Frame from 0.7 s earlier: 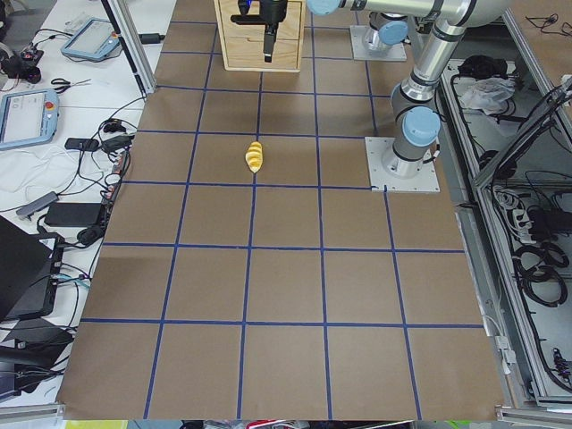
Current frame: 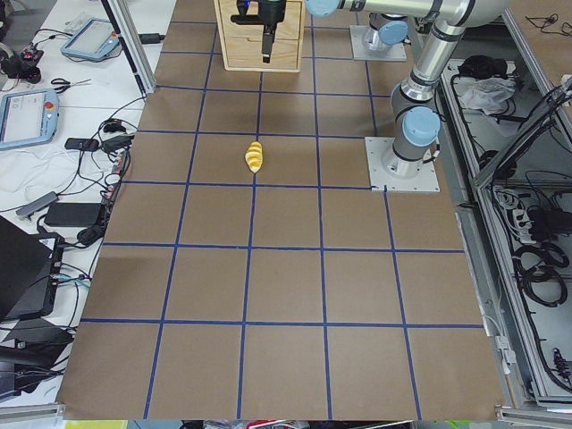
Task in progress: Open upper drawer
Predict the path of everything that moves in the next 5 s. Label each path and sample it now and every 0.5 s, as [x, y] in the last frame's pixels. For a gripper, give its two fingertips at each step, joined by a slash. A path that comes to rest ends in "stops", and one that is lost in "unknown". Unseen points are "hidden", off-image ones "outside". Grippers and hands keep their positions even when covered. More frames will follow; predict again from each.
black gripper: [266, 63]/[266, 59] [266, 64]/[266, 60] [263, 60]/[263, 56] [258, 52]/[258, 49] [253, 45]/[253, 42] [254, 45]/[254, 41] [255, 45]/[255, 42] [256, 46]/[256, 42] [253, 48]/[253, 45] [251, 51]/[251, 48] [249, 57]/[249, 53]

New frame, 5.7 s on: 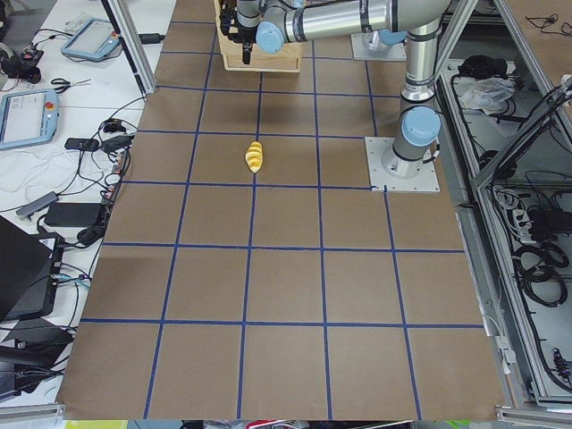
wooden drawer with black handle: [258, 30] [258, 33] [258, 37] [257, 41] stops
black gripper: [247, 64]/[247, 61] [247, 69]/[247, 66] [247, 75]/[247, 71] [247, 79]/[247, 76] [254, 75]/[254, 71] [261, 70]/[261, 67] [264, 66]/[264, 62] [260, 63]/[260, 59] stops

